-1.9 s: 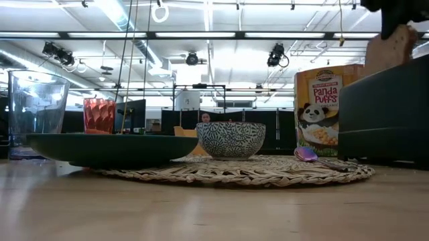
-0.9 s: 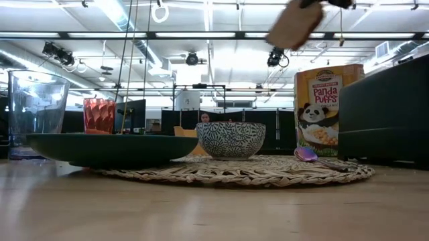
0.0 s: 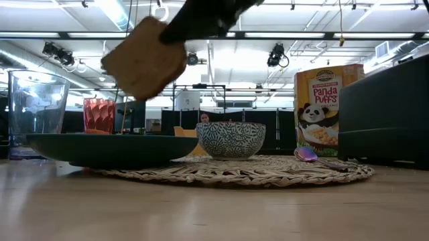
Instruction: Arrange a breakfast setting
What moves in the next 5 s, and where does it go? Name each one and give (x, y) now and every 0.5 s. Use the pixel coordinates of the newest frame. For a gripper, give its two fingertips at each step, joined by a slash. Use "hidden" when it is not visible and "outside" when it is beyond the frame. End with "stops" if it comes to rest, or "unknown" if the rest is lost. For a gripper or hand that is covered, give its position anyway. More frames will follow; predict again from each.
slice of toast: (145, 59) (130, 93) (123, 118) (127, 125) hidden hidden hidden hidden hidden hidden hidden
yellow Panda Puffs cereal box: (329, 111) (329, 111) (329, 111) (329, 111) (329, 111) (329, 111) (329, 111) (329, 111) (329, 110) (319, 100) (309, 90)
robot's left gripper: outside outside outside outside outside outside outside outside (207, 39)/(207, 30) (235, 65)/(239, 57) (237, 84)/(244, 74)
robot's right gripper: (164, 41)/(164, 42) (134, 67)/(134, 65) (139, 114)/(139, 112) (148, 128)/(146, 116) (183, 54)/(183, 55) (259, 42)/(267, 45) (300, 57)/(314, 51) (306, 75)/(317, 72) (303, 85)/(306, 86) (299, 69)/(299, 69) (292, 50)/(292, 50)

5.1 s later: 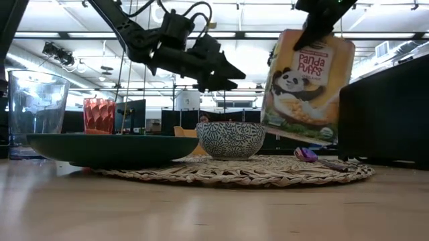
yellow Panda Puffs cereal box: (308, 88) (301, 80) (291, 70) (280, 60) (273, 46) (260, 10) hidden hidden hidden hidden hidden
robot's left gripper: (237, 84)/(244, 75) (246, 72)/(252, 58) (250, 67)/(256, 53) (252, 63)/(256, 54) (252, 51)/(254, 47) outside outside outside outside outside outside
robot's right gripper: (293, 49)/(293, 49) (290, 38)/(290, 38) (277, 18)/(277, 18) (272, 11)/(272, 11) outside/(274, 5) outside outside/(279, 6) outside outside outside outside

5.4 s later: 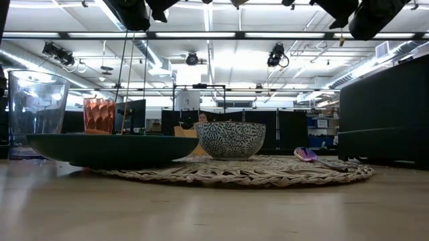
yellow Panda Puffs cereal box: (241, 0) (256, 0) (276, 0) (296, 0) (317, 0) (359, 0) hidden hidden (326, 0) (319, 3) (317, 11)
robot's left gripper: outside outside outside (192, 0)/outside (171, 38)/(171, 32) (168, 41)/(169, 36) (166, 43)/(166, 38) (166, 44)/(165, 38) (166, 44)/(165, 38) (166, 43)/(165, 36) (170, 39)/(169, 32)
robot's right gripper: outside outside outside outside outside outside outside outside outside outside outside/(340, 0)

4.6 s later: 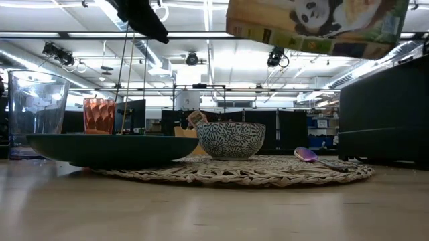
yellow Panda Puffs cereal box: (318, 3) (317, 13) (318, 21) (314, 27) (318, 22) (313, 35) (302, 37) (301, 43) (299, 48) (298, 54) (306, 46)
robot's left gripper: (168, 41)/(167, 34) (170, 39)/(169, 32) (178, 58)/(176, 51) (188, 81)/(187, 78) (187, 79)/(185, 76) (189, 78)/(187, 74) (187, 80)/(185, 76) (182, 76)/(179, 72) (178, 72)/(176, 67) stops
robot's right gripper: outside outside/(340, 1) outside/(338, 10) outside/(332, 9) outside/(338, 3) outside/(330, 11) outside/(320, 11) (326, 2)/(317, 14) (323, 5)/(314, 17) (319, 8)/(310, 18) (326, 8)/(318, 18)

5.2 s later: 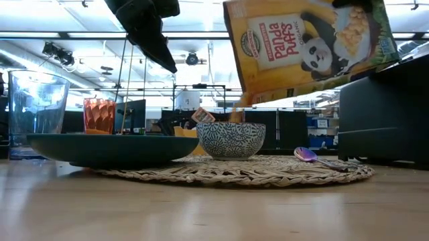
yellow Panda Puffs cereal box: (309, 42) (301, 50) (300, 49) (299, 48) (296, 46) (297, 46) (304, 50) (308, 49) (307, 49) (309, 41) (312, 33)
robot's left gripper: (175, 71)/(173, 65) (176, 70)/(174, 63) (176, 70)/(174, 63) (175, 70)/(174, 63) (175, 70)/(174, 64) (175, 70)/(174, 63) (176, 70)/(174, 63) (179, 67)/(178, 60) (179, 67)/(178, 60) (180, 55)/(179, 46) (174, 32)/(171, 20)
robot's right gripper: (332, 6)/(324, 17) (325, 9)/(316, 19) (323, 10)/(315, 20) (323, 11)/(315, 21) (322, 12)/(314, 22) (321, 14)/(314, 24) (327, 10)/(319, 20) (330, 8)/(321, 18) (328, 9)/(320, 19) (328, 6)/(319, 17) outside/(323, 7)

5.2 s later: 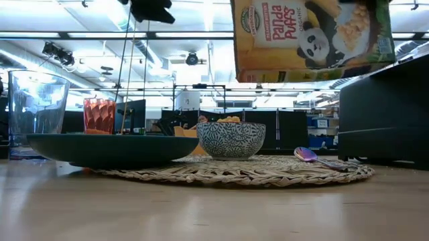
yellow Panda Puffs cereal box: (312, 29) (315, 8) (320, 1) (322, 0) (298, 0) (275, 0) (268, 0) (263, 0) (256, 0) (254, 4) (253, 7)
robot's left gripper: (173, 20)/(169, 5) outside outside (186, 14)/outside outside outside outside outside (236, 1)/outside (240, 14)/(240, 10) (238, 12)/(238, 5)
robot's right gripper: outside/(329, 12) outside/(338, 3) outside outside outside outside outside outside outside/(278, 5) outside/(258, 12) (257, 1)/(257, 5)

